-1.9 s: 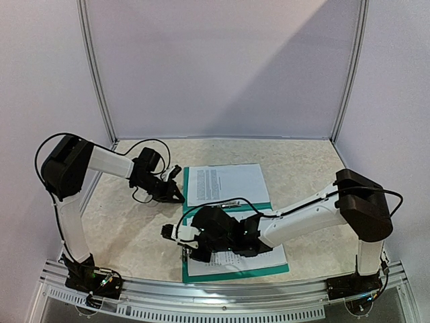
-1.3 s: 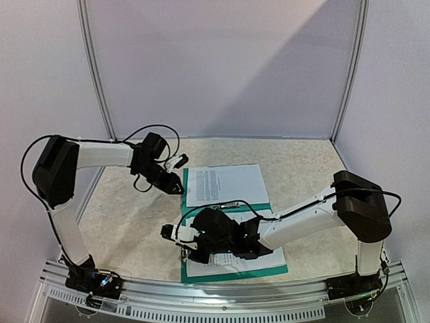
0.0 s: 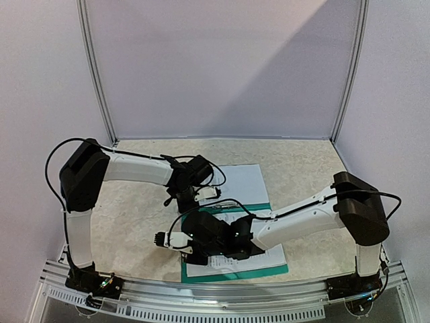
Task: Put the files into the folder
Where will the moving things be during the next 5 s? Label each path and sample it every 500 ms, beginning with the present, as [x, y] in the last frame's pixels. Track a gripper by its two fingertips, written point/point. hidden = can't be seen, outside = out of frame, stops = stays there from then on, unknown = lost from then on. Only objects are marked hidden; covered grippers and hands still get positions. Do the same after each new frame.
robot's right gripper: [179, 249]/[179, 249] [181, 253]/[181, 253] [184, 256]/[184, 256] [191, 267]/[191, 267] [190, 266]/[190, 266] [192, 260]/[192, 260] [186, 254]/[187, 248] [179, 243]/[181, 235] [180, 243]/[180, 242] [181, 247]/[181, 246] [183, 252]/[183, 251]

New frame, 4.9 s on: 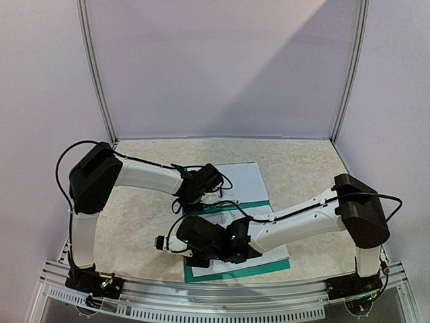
robot's right gripper: [182, 252]/[183, 251] [183, 254]/[183, 253] [187, 262]/[187, 262] [187, 273]/[187, 273] [184, 264]/[185, 261] [177, 240]/[178, 232] [174, 246]/[175, 242] [176, 249]/[177, 245] [169, 237]/[171, 230] [176, 242]/[177, 239] [178, 240]/[178, 239]

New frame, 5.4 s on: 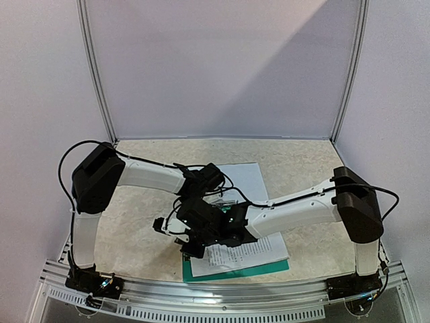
robot's right gripper: [177, 244]/[178, 243] [181, 247]/[181, 246] [180, 250]/[180, 249] [181, 252]/[181, 252] [183, 256]/[183, 256] [184, 258]/[184, 257] stops

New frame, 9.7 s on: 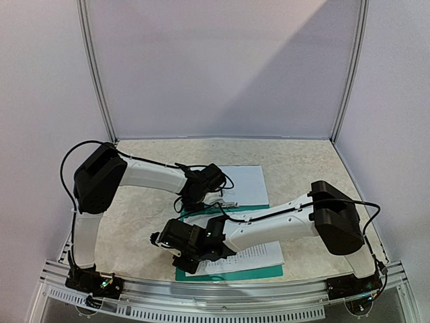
robot's left gripper: [189, 196]/[190, 203] [189, 196]/[190, 202] [189, 195]/[190, 202] [189, 195]/[190, 202] [190, 197]/[191, 204] [183, 205]/[184, 212] [155, 219]/[156, 225] [157, 226]/[158, 233] [159, 228]/[161, 235] [170, 222]/[173, 228] [178, 226]/[182, 230]
robot's right gripper: [180, 262]/[181, 258] [178, 263]/[180, 257] [184, 265]/[186, 259] [178, 248]/[182, 241] [279, 239]/[285, 237] [293, 245]/[295, 245] [285, 248]/[286, 247] [277, 253]/[278, 253] [278, 258]/[280, 257] [250, 234]/[251, 234] [225, 239]/[227, 238]

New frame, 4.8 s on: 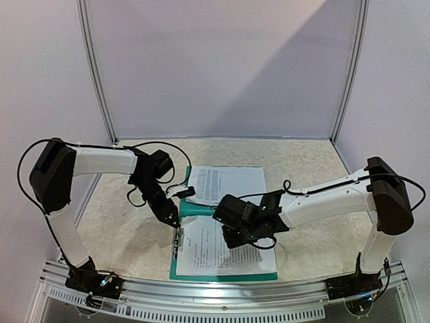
robot's left gripper: [174, 221]/[178, 226] [180, 225]/[184, 228] [180, 223]/[181, 227] [175, 243]/[172, 249] [164, 205]/[165, 212] [159, 207]/[162, 213] [175, 206]/[180, 210] [181, 207]/[186, 210] stops
robot's right gripper: [232, 236]/[233, 236] [223, 240]/[224, 239] [222, 239]/[223, 239] [222, 239]/[223, 239] [216, 236]/[218, 235] [177, 243]/[182, 233] [159, 244]/[161, 233] [167, 240]/[168, 233] [169, 241]/[170, 238] [178, 254]/[178, 252] [172, 251]/[174, 240]

